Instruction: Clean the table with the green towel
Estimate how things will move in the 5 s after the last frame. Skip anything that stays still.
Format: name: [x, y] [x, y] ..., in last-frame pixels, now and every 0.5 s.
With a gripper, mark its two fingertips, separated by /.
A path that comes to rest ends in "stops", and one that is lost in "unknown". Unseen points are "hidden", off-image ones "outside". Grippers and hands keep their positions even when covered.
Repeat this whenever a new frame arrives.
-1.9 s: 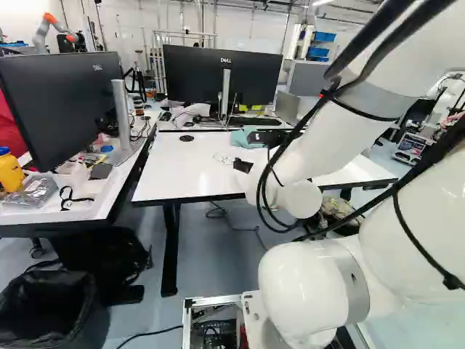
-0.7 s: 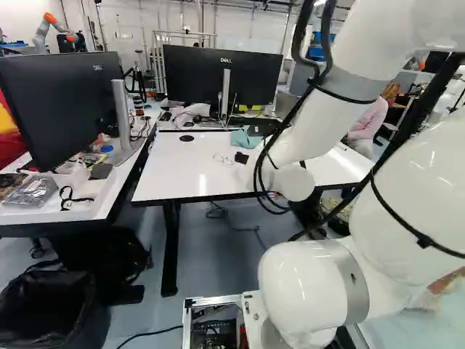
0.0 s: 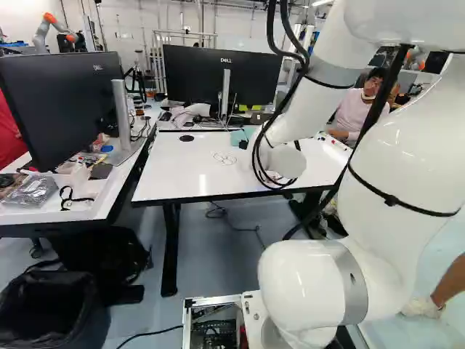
robot's right gripper: [244, 143]/[272, 144] [247, 131]/[274, 132] [248, 125]/[274, 126] [248, 126]/[273, 128] [245, 129]/[269, 130] [241, 133]/[264, 135] [237, 138]/[259, 138] [237, 138]/[258, 139] [239, 139]/[257, 139] [245, 140]/[249, 140] [244, 135]/[248, 135]

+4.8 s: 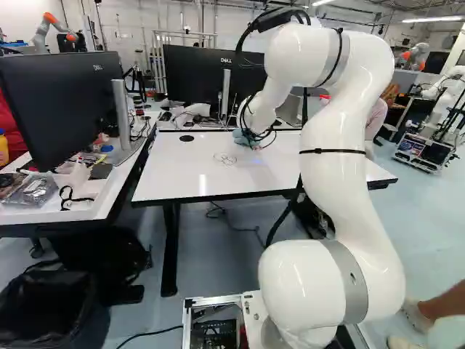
green towel: [247, 137] [240, 132] [234, 129] [231, 133] [230, 138] [230, 143] [230, 147] [230, 151] [230, 153] stops
robot's right gripper: [246, 137]/[250, 137] [240, 132]/[244, 132] [233, 131]/[237, 131] [231, 134]/[235, 134] [232, 138]/[236, 138] [233, 141]/[238, 141] [233, 143]/[238, 142] [231, 149]/[236, 149] [230, 155]/[235, 155] stops

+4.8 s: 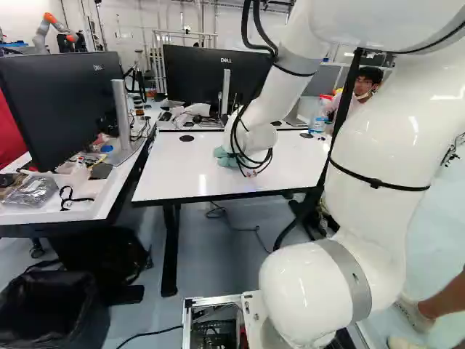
green towel: [230, 156] [230, 156] [230, 156] [229, 154] [222, 152] [214, 152] [211, 156] [213, 160] [218, 164] [227, 161] [230, 156]
robot's right gripper: [230, 156]/[235, 156] [230, 157]/[235, 157] [231, 158]/[236, 158] [231, 154]/[236, 154] [223, 151]/[228, 151] [214, 152]/[218, 151] [211, 157]/[216, 156] [212, 163]/[217, 162] [221, 165]/[226, 164] [230, 163]/[235, 162] [232, 157]/[236, 157]

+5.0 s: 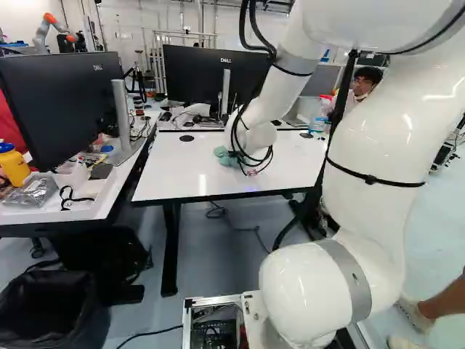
green towel: [230, 156] [223, 153] [214, 153] [216, 155] [221, 158] [227, 160] [231, 159] [231, 158] [230, 161] [230, 165] [230, 169]
robot's right gripper: [232, 157]/[236, 157] [224, 153]/[229, 153] [214, 153]/[219, 153] [211, 158]/[216, 157] [219, 161]/[224, 161] [230, 161]/[235, 161] [233, 159]/[238, 159] [232, 157]/[238, 156] [230, 158]/[235, 158] [229, 162]/[235, 162] [231, 168]/[237, 168]

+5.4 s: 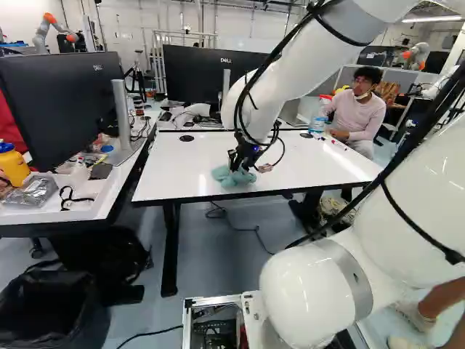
green towel: [233, 176] [234, 178] [233, 176] [229, 161] [225, 148] [222, 145] [220, 143] [219, 147] [219, 154] [220, 155] [220, 158]
robot's right gripper: [234, 176]/[239, 175] [234, 179]/[240, 178] [234, 177]/[240, 177] [231, 161]/[236, 161] [224, 145]/[230, 145] [221, 142]/[226, 142] [221, 142]/[226, 142] [220, 148]/[225, 147] [220, 153]/[225, 152] [220, 155]/[225, 154] [221, 160]/[226, 159]

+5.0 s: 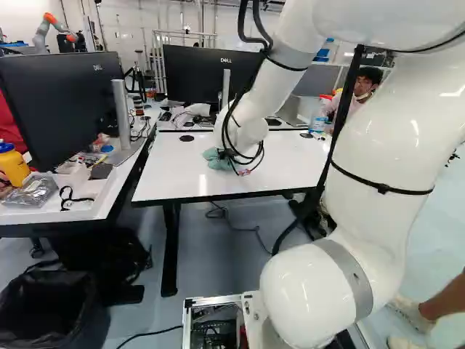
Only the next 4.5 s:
green towel: [220, 159] [220, 159] [219, 157] [220, 155] [227, 153] [229, 157] [224, 159] [221, 154] [229, 154] [228, 158]
robot's right gripper: [221, 160]/[226, 159] [221, 160]/[226, 159] [221, 160]/[226, 159] [219, 155]/[224, 155] [228, 155]/[233, 154] [232, 159]/[237, 159] [224, 160]/[229, 160] [222, 155]/[227, 155] [231, 155]/[236, 154] [230, 159]/[235, 159]

